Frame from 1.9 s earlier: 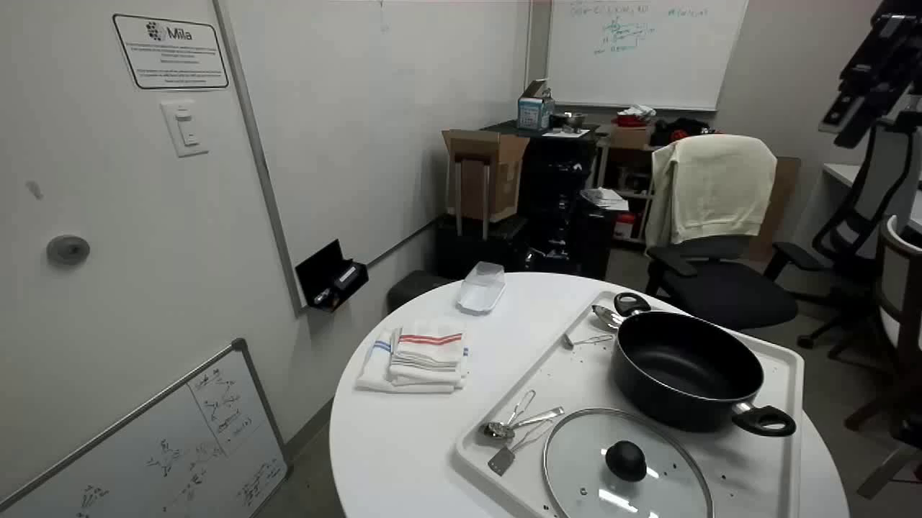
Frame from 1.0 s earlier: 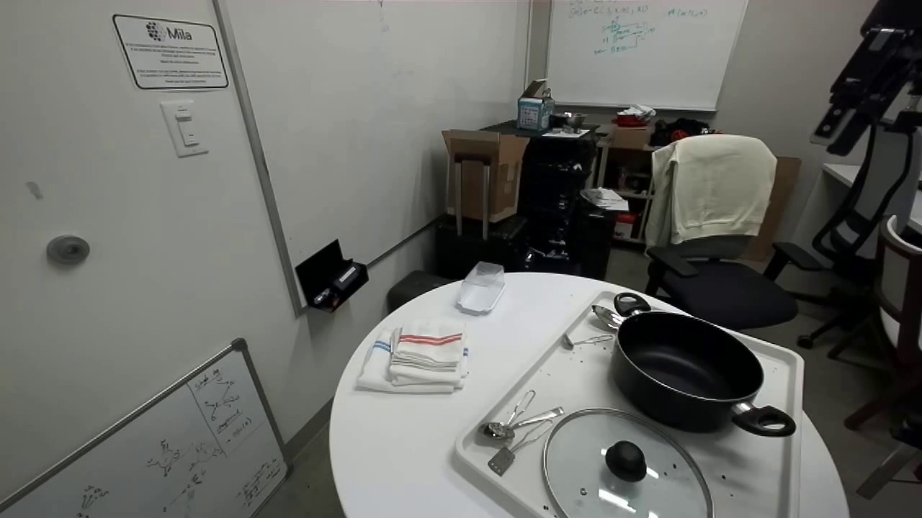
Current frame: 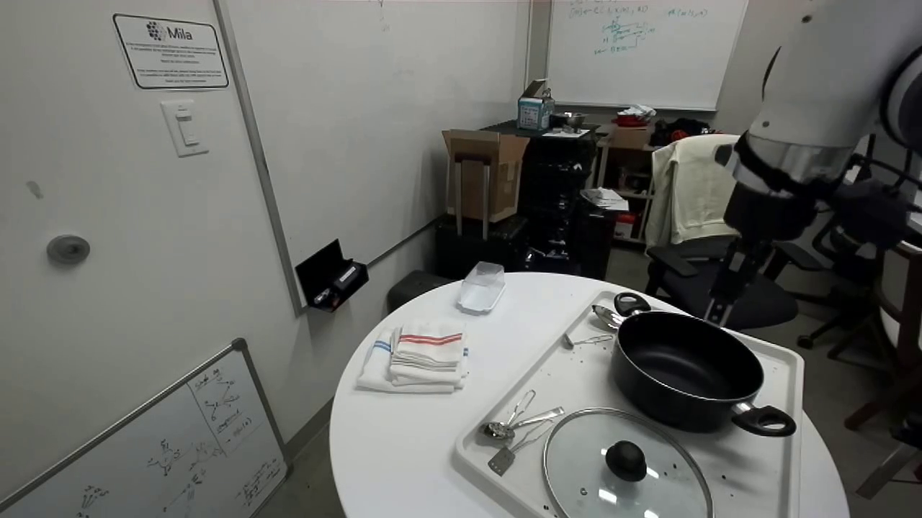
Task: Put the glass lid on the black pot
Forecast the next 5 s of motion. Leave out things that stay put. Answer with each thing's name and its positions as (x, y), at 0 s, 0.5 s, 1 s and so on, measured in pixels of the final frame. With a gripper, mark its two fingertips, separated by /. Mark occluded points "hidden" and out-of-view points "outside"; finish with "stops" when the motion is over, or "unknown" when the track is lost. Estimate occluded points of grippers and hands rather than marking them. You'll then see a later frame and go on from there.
glass lid with black knob: (627, 472) (627, 472) (627, 472) (627, 472) (627, 472) (627, 472) (626, 472) (629, 473) (645, 471) (663, 460) (684, 439)
gripper: (731, 293)/(712, 320) (701, 357)/(683, 394) (676, 400)/(660, 445) (651, 418)/(635, 463) (637, 426)/(617, 469) (635, 432)/(616, 476) (632, 447)/(620, 473) (632, 448)/(621, 471) (648, 445)/(638, 470) (664, 425)/(655, 451) (684, 398)/(675, 423)

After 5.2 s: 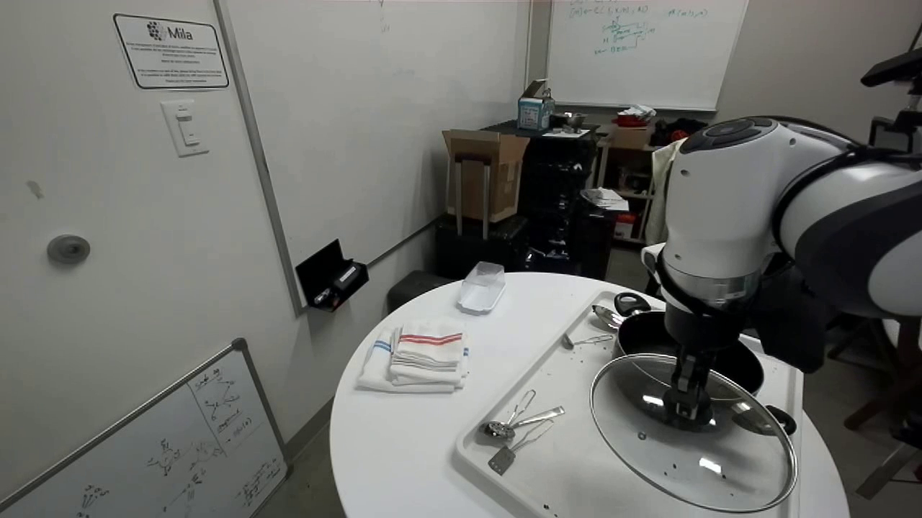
glass lid with black knob: (693, 430) (708, 393) (717, 358) (717, 342) (706, 340) (696, 344) stops
gripper: (692, 387)/(683, 411) (712, 357)/(700, 375) (724, 328)/(708, 341) (726, 315)/(707, 325) (717, 314)/(697, 323) (708, 321)/(688, 329) (705, 325)/(686, 333) stops

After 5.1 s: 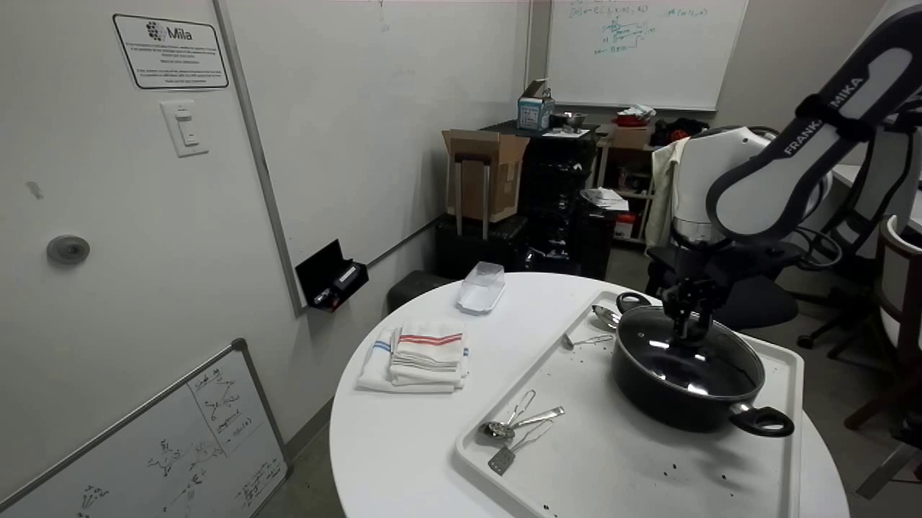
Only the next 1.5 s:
gripper: (702, 329)/(682, 335) (706, 330)/(685, 337) (711, 329)/(685, 337) (716, 309)/(678, 324)

